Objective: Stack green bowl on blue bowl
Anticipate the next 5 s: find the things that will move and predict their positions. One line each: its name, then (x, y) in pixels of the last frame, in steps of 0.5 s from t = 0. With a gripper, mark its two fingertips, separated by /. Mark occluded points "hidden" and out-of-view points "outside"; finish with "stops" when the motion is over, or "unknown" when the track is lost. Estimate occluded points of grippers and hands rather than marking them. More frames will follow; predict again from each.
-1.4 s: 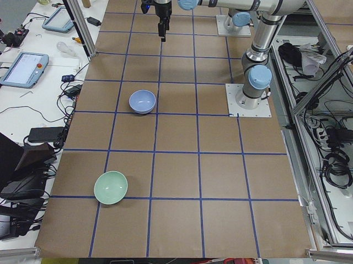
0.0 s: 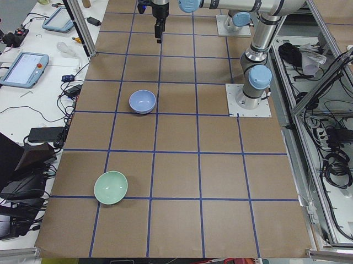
green bowl: (111, 188) (111, 188) (111, 188) (111, 188) (111, 188) (111, 188) (111, 188) (110, 190) (109, 179) (110, 153) (124, 106)
robot gripper: (159, 43)/(164, 32) (145, 82)/(155, 71) (131, 121)/(147, 111) (118, 160)/(140, 151) (113, 182)/(135, 178) (116, 187)/(132, 185) (122, 189)/(129, 187) (122, 189)/(127, 188) (122, 178)/(127, 177) (125, 153)/(128, 153) (137, 103)/(140, 103)

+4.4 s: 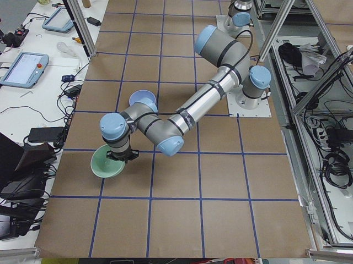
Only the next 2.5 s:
green bowl: (108, 161) (121, 114) (132, 96) (138, 97) (140, 98) (142, 100)
robot gripper: (122, 161)/(126, 161) (135, 112)/(138, 111) (144, 93)/(147, 93) (149, 92)/(153, 90) (149, 82)/(158, 77) (149, 72)/(163, 64)

